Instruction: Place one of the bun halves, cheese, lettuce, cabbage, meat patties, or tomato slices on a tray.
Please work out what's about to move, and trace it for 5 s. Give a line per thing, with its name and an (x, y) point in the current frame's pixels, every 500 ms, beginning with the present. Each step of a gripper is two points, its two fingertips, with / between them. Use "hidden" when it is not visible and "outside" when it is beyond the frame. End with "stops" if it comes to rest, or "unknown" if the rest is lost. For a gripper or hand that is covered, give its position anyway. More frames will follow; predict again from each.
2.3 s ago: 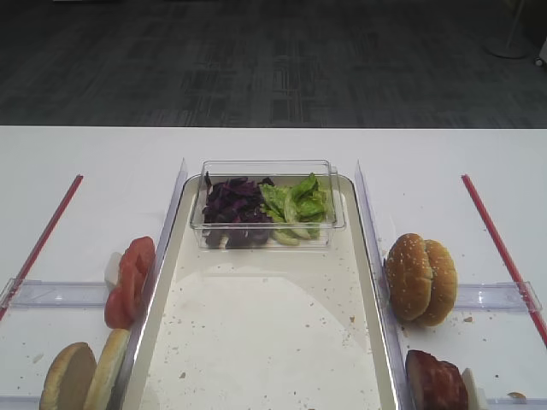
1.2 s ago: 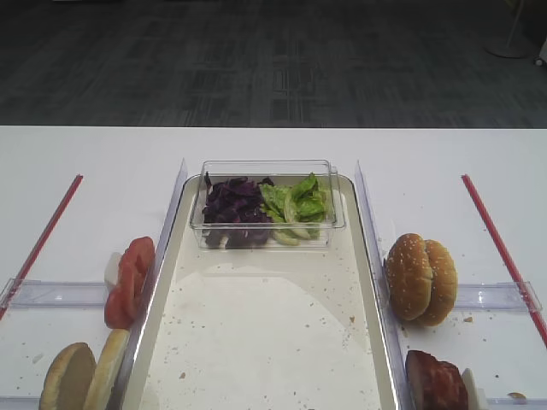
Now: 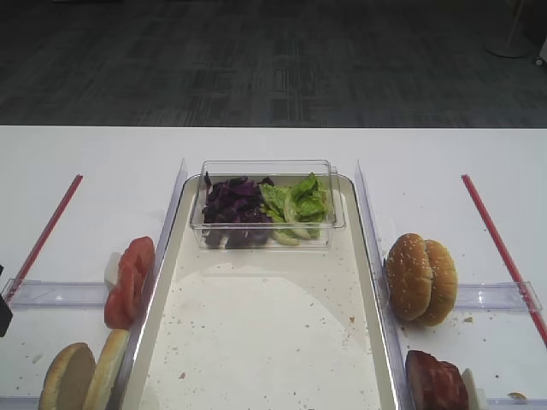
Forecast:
plain bun half: (106, 375) (106, 375) (106, 375) (106, 375) (106, 375) (106, 375) (106, 375) (106, 375) (105, 376) (104, 377) (95, 383)
robot's left gripper: outside outside outside/(52, 344) (59, 380)/(117, 386) (72, 390)/(126, 396) (93, 372)/(145, 378) (97, 373)/(142, 380) (97, 366)/(138, 373) (98, 370)/(132, 377) (100, 375)/(129, 382) (98, 371)/(115, 375)

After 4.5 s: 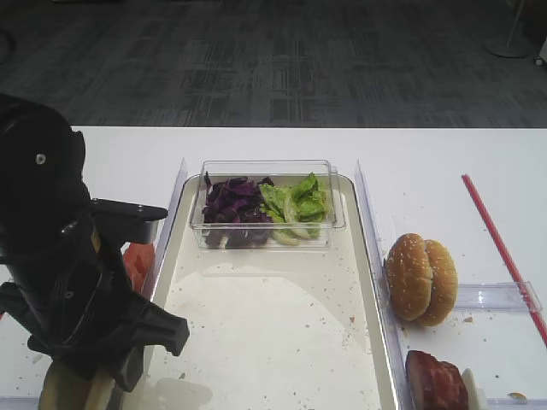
plain bun half: (104, 377) (95, 383) (91, 384) (91, 378) (120, 353) (154, 326) (197, 320) (242, 332) (255, 307) (255, 304) (252, 317)
robot's left gripper: (100, 375)/(129, 382) (98, 371)/(115, 375) (102, 372)/(111, 374) (100, 368)/(109, 370) (117, 319)/(126, 321) (132, 295)/(141, 296) (203, 305)/(211, 307) (262, 317)/(268, 317) (255, 294)/(261, 292) (256, 292)/(260, 290) (252, 314)/(256, 313)

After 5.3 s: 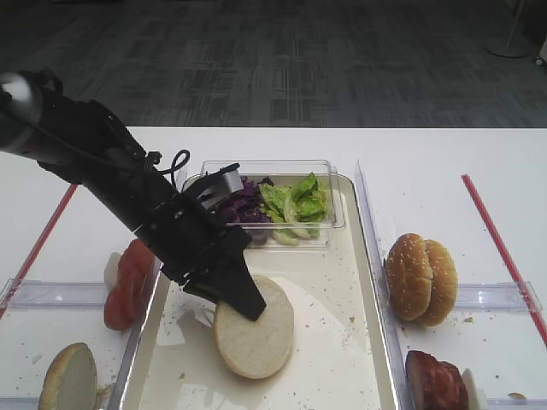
plain bun half: (254, 326) (255, 322) (256, 317) (256, 312) (251, 321) (255, 330) (261, 338) stops
robot's left gripper: (255, 318)/(260, 317) (259, 313)/(263, 312) (258, 308)/(263, 307) (256, 302)/(261, 302) (246, 312)/(251, 312) (240, 309)/(256, 309) (230, 306)/(252, 307) (237, 292)/(259, 292) (222, 235)/(246, 236) (185, 191)/(212, 197) (150, 184)/(176, 195)

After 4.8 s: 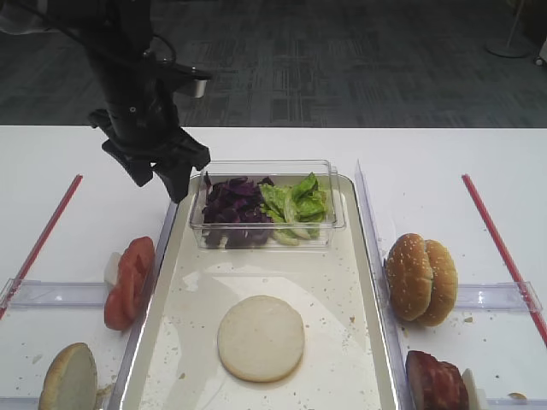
robot's left gripper: (154, 185)/(180, 196) (146, 183)/(173, 194) (77, 173)/(107, 179) (68, 174)/(101, 177) (67, 174)/(106, 177) (45, 116)/(88, 119) outside/(36, 69) outside outside outside outside

